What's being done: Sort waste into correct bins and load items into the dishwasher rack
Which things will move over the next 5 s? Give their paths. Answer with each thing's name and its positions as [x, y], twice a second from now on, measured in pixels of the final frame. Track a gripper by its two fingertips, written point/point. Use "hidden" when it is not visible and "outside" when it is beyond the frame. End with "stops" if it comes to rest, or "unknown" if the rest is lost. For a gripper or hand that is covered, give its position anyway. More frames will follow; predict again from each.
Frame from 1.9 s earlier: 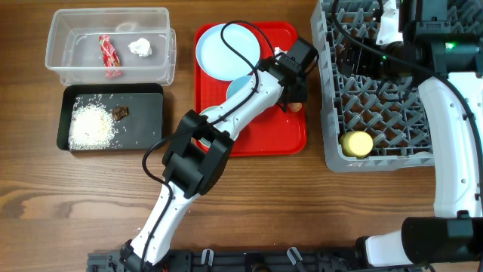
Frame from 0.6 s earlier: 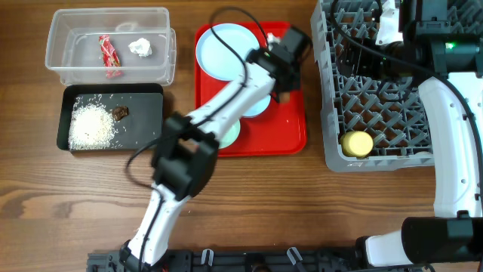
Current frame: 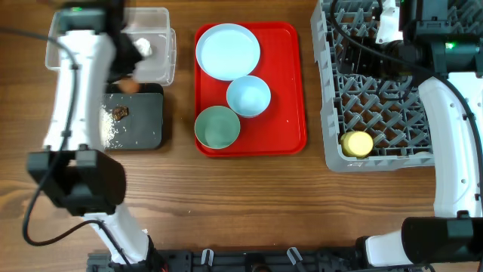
orange carrot: [118, 72] [93, 116] [108, 126] stops
light blue bowl: [248, 96] [248, 96] [248, 96] [248, 96] [248, 96] [248, 96] [249, 96] [250, 95] [263, 87] [323, 46] [383, 5]
robot's left gripper: [120, 76]/[124, 73] [98, 121]/[99, 116] [107, 135]/[113, 116] [97, 91]/[118, 66] [129, 80]/[157, 63] [124, 82]/[157, 62] stops
robot's right gripper: [336, 58]/[373, 64] [336, 58]/[373, 63] [336, 58]/[373, 63] [307, 50]/[341, 52] [251, 87]/[278, 91] [257, 97]/[274, 101] [266, 97]/[276, 100] [267, 101]/[270, 102] [273, 102]/[273, 102] [353, 34]/[353, 34] [398, 2]/[398, 2]

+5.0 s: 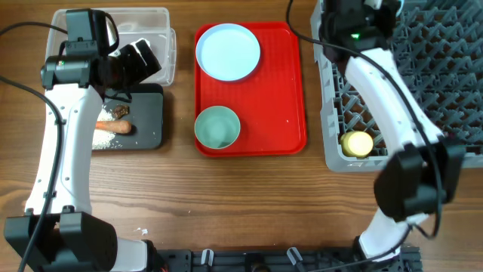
light blue bowl: [383, 5] [383, 16] [381, 25] [374, 27] [365, 29] [353, 42] [345, 53] stops
green bowl: [217, 127] [217, 127] [217, 127] [217, 127] [217, 127] [217, 127] [217, 127] [217, 127] [217, 127] [218, 126] [229, 118]
robot's right gripper: [398, 2]/[398, 2] [383, 10]/[383, 10] [391, 17]/[391, 17] [388, 21]/[388, 21] [374, 24]/[374, 24] [347, 31]/[356, 19] [322, 35]/[344, 11] [256, 57]/[292, 40] [224, 117]/[247, 120] [234, 128]/[241, 130] [242, 125]/[242, 125]

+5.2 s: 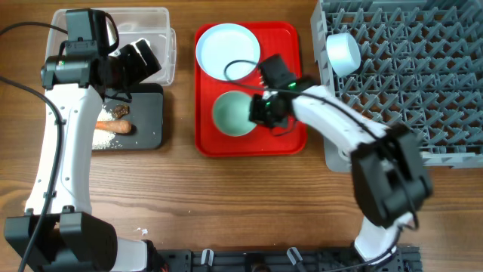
green bowl: [235, 113] [298, 99] [361, 85] [379, 89] [384, 83] [380, 84] [369, 85] [360, 93] [354, 99] stops
robot's right gripper: [257, 119]/[257, 119] [385, 66]/[385, 66] [399, 66]/[399, 66] [386, 80]/[386, 80] [392, 73]/[392, 72] [386, 72]/[386, 72] [369, 72]/[369, 72] [352, 81]/[367, 53] [337, 44]/[368, 25] [224, 104]/[252, 82] [227, 61]/[258, 60]

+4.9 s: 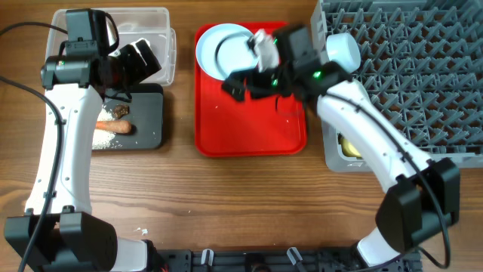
light blue plate: [228, 52] [228, 52] [228, 52] [228, 61] [239, 57] [253, 42] hidden [410, 33] [401, 60] [398, 78] [398, 79]
robot's right gripper: [224, 82]/[254, 77] [225, 64]/[251, 70] [247, 62]/[264, 69] [257, 70]/[258, 71] [262, 81]/[263, 81] [306, 27]/[306, 27] [408, 25]/[408, 25] [448, 31]/[449, 31] [424, 36]/[424, 36] [396, 52]/[431, 35] [426, 14]/outside

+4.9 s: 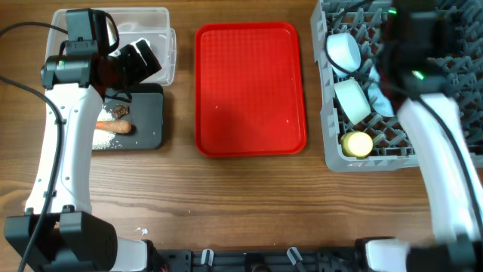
robot's left gripper: [124, 82]/[157, 62] [124, 82]/[157, 62] [124, 82]/[157, 62] [124, 82]/[157, 62] [124, 82]/[157, 62] [124, 82]/[157, 62] [124, 82]/[157, 62] [120, 75]/[155, 56] [119, 78]/[161, 77] [116, 132]/[157, 131] [120, 141]/[160, 140]
robot's right gripper: [416, 20]/[471, 15] [356, 75]/[416, 54] [343, 94]/[397, 67] [339, 113]/[389, 97] [336, 139]/[380, 129] [332, 143]/[373, 134] stops

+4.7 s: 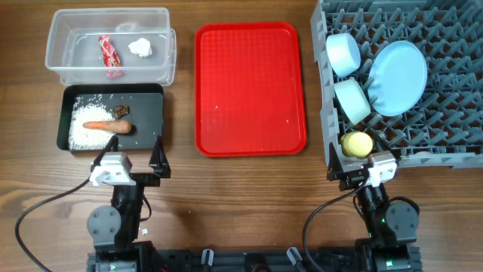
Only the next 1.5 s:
robot's left gripper: [117, 136]/[158, 136] [123, 144]/[162, 143] stops

